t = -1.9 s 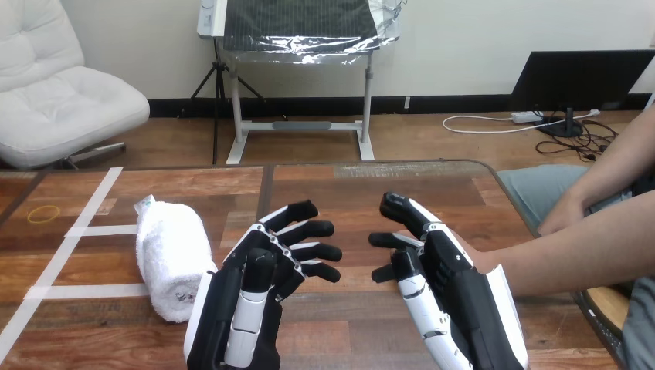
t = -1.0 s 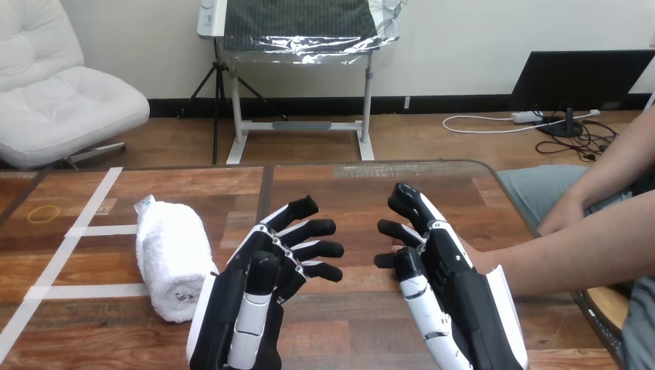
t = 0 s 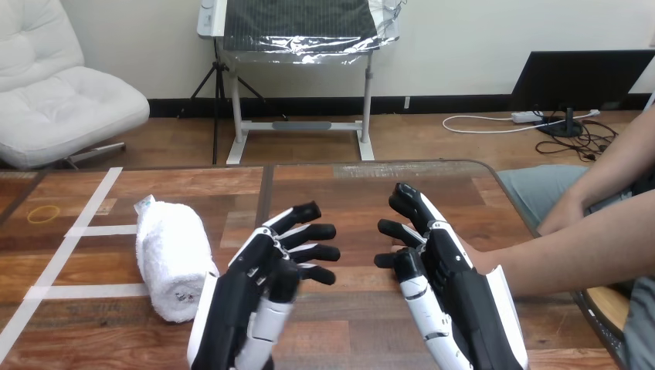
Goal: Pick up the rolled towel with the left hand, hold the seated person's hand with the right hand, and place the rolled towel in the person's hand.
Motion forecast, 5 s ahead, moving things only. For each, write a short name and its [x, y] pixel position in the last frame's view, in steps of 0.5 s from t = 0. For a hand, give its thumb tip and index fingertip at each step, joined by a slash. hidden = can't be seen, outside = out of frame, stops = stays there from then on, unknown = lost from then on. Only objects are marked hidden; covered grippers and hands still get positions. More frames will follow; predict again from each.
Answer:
left robot hand: [290, 264]/[318, 210] [296, 254]/[278, 180] [299, 239]/[239, 146] [290, 206]/[201, 102] [270, 183]/[165, 87] [256, 179]/[142, 96] [242, 175]/[118, 106] [225, 174]/[98, 117] [209, 175]/[85, 132] [207, 168]/[88, 138] [211, 156]/[100, 134]
right robot hand: [406, 250]/[396, 189] [405, 254]/[392, 196] [404, 256]/[389, 201] stops

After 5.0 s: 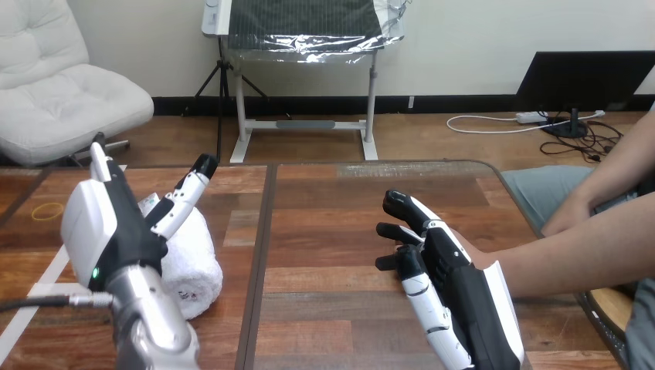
left robot hand: [211, 156]/[100, 134] [214, 154]/[108, 144] [219, 164]/[120, 153] [221, 176]/[123, 162] [223, 188]/[127, 171] [223, 199]/[126, 179] [219, 214]/[121, 193] [217, 223]/[119, 203] [219, 228]/[125, 211] [221, 234]/[133, 218] [225, 236]/[143, 222]
right robot hand: [406, 248]/[386, 197] [402, 251]/[384, 202] [402, 251]/[384, 201] [402, 252]/[385, 201] [401, 252]/[385, 201] [401, 252]/[385, 200] [400, 254]/[385, 200] [400, 256]/[384, 201] [399, 257]/[382, 202] stops

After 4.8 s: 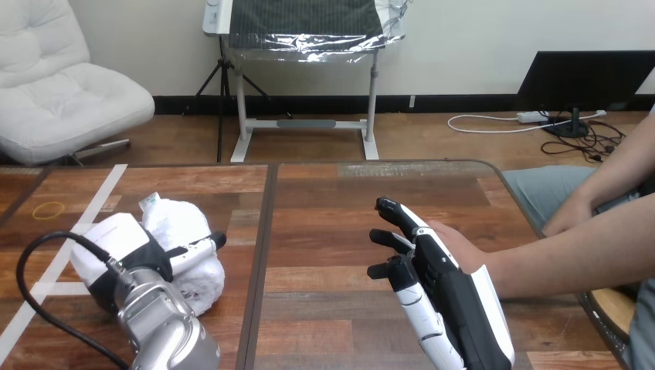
rolled white towel: [183, 256] [191, 252] [198, 248] [206, 245] [214, 242] [221, 240] [229, 241] [240, 243] [251, 245] [258, 247] [269, 246]
left robot hand: [222, 237]/[138, 223] [230, 235]/[150, 220] [237, 233]/[162, 217] [245, 232]/[173, 213] [252, 232]/[184, 208] [257, 233]/[194, 204] [258, 238]/[207, 202] [264, 246]/[222, 207] [270, 251]/[232, 218] [272, 253]/[237, 225] [280, 256]/[245, 227]
right robot hand: [396, 259]/[378, 203] [395, 259]/[376, 205] [394, 260]/[374, 207] [392, 261]/[372, 208] [391, 262]/[371, 209] [390, 263]/[371, 211] [391, 263]/[372, 211] [390, 263]/[371, 212] [390, 263]/[369, 216] stops

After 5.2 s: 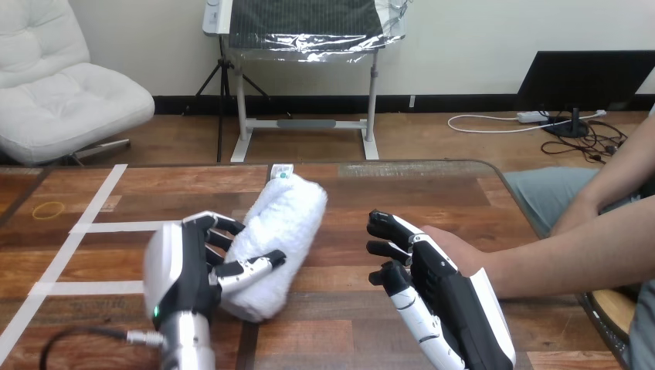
rolled white towel: [274, 245] [298, 235] [309, 208] [311, 188] [314, 187] [321, 189] [326, 192] [329, 192] [329, 192] [330, 192] [324, 191]
left robot hand: [283, 256]/[248, 229] [302, 251]/[261, 227] [310, 232]/[268, 207] [310, 215]/[269, 189] [312, 217]/[271, 188] [316, 221]/[276, 189] [319, 225]/[280, 190] [321, 227]/[281, 190] [321, 227]/[281, 190] [322, 228]/[283, 190] [316, 227]/[277, 189]
right robot hand: [390, 265]/[369, 219] [392, 263]/[378, 216] [395, 262]/[380, 215] [400, 260]/[390, 206] [401, 262]/[424, 190] [412, 271]/[456, 180] [441, 291]/[469, 185] [478, 317]/[472, 197] [504, 320]/[487, 216] [530, 329]/[503, 228] [543, 332]/[512, 236]

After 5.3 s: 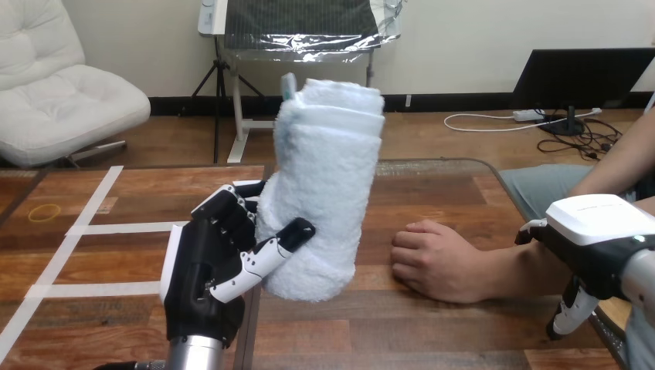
rolled white towel: [321, 190] [318, 185] [315, 181] [317, 179] [317, 178] [317, 177] [316, 172] [317, 172] [317, 172] [319, 174] [320, 176]
left robot hand: [312, 226]/[273, 188] [308, 221]/[269, 183] [306, 217]/[267, 179] [308, 215]/[268, 177] [309, 213]/[269, 176] [309, 213]/[269, 175] [308, 210]/[268, 172] [309, 208]/[269, 172] stops
right robot hand: [551, 334]/[518, 240] [550, 333]/[520, 242] [549, 333]/[521, 244] [544, 330]/[518, 244] [541, 327]/[515, 245] [540, 325]/[514, 245] [545, 321]/[517, 245] [541, 314]/[518, 246] [536, 311]/[520, 246] stops
person's hand: [406, 227]/[393, 242] [408, 226]/[394, 242] [408, 226]/[394, 241] [408, 225]/[394, 241] [409, 225]/[394, 241] [409, 224]/[395, 240] [411, 222]/[397, 239] [412, 220]/[398, 238] [416, 219]/[400, 237] [418, 220]/[403, 236] [420, 221]/[406, 234]

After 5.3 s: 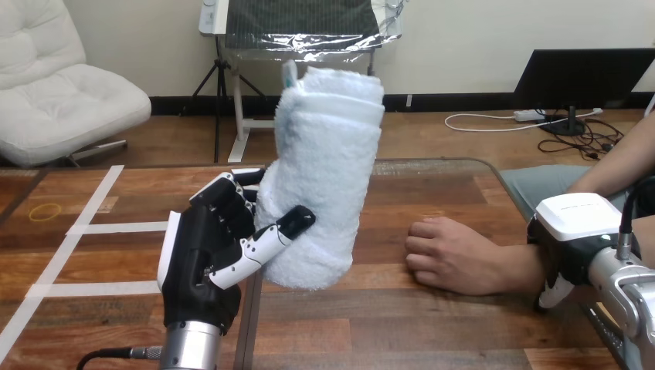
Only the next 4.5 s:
rolled white towel: [321, 178] [327, 200] [336, 223] [346, 241] [362, 241] [377, 233] [386, 228] [391, 224] [394, 222] [396, 222]
left robot hand: [312, 214]/[273, 177] [319, 231]/[281, 195] [327, 247]/[292, 215] [337, 261]/[304, 230] [354, 259]/[322, 226] [367, 252]/[335, 220] [376, 249]/[344, 216] [386, 249]/[352, 215] [390, 249]/[357, 214] [393, 249]/[359, 215]
right robot hand: [538, 308]/[529, 241] [545, 307]/[535, 239] [546, 307]/[539, 237] [545, 306]/[542, 233] [538, 298]/[539, 225] [531, 289]/[534, 216] [524, 284]/[528, 208] [517, 276]/[522, 202] [516, 272]/[523, 197] [517, 271]/[525, 195]
person's hand: [422, 222]/[408, 233] [422, 219]/[400, 216] [424, 220]/[410, 215] [425, 221]/[418, 212] [420, 216]/[415, 202] [423, 210]/[417, 187] [425, 202]/[413, 177] [426, 196]/[400, 170] [426, 192]/[395, 165] [427, 191]/[397, 165]

